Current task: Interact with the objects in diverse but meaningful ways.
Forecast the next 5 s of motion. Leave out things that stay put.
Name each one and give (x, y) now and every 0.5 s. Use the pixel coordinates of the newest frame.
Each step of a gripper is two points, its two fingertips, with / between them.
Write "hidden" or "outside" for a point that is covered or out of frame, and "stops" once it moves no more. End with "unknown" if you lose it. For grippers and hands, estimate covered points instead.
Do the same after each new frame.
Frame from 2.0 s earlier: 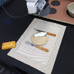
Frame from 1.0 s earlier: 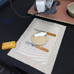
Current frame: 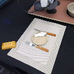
large gray pot: (52, 3) (54, 4) (54, 5) (53, 6) (53, 6) (52, 7) stops
gripper: (48, 6)/(48, 6) (50, 6)/(50, 6) (51, 8)/(51, 8) (50, 9)/(50, 9) (49, 8)/(49, 8) (49, 9)/(50, 8) (51, 8)/(54, 3) outside outside (49, 5)/(55, 1) (44, 13)/(52, 8)

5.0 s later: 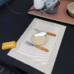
gripper: (44, 13)/(52, 8) (37, 21)/(46, 16) (29, 29)/(38, 24) (22, 33)/(31, 27) (16, 36)/(24, 29) (13, 39)/(19, 30) (10, 41)/(13, 32) (6, 44)/(9, 35) (6, 45)/(9, 35) (8, 45)/(8, 36) (9, 46)/(9, 37)

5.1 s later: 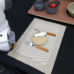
yellow toy bread loaf: (9, 45) (9, 45) (9, 45) (9, 46) hidden (17, 34) (24, 28) (31, 23) (37, 20) (41, 18) (45, 18)
gripper: (9, 46)/(9, 37) (10, 48)/(10, 39) (10, 48)/(10, 41) (10, 48)/(10, 42) (12, 46)/(12, 41) (17, 37)/(16, 31) (27, 28)/(25, 23) (36, 22)/(32, 18) (41, 19)/(37, 16) (45, 18)/(41, 15) (48, 18)/(44, 15)

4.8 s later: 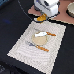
yellow toy bread loaf: (43, 18) (46, 18) (45, 21) (44, 23) (44, 25) stops
gripper: (47, 18)/(43, 15) (50, 19)/(46, 15) (50, 21)/(47, 17) (47, 24)/(45, 21) (47, 26)/(45, 21) (53, 19)/(49, 13) (57, 9)/(52, 5) (57, 9)/(52, 4) (54, 12)/(52, 7) (52, 15)/(52, 9) (50, 17)/(51, 11)

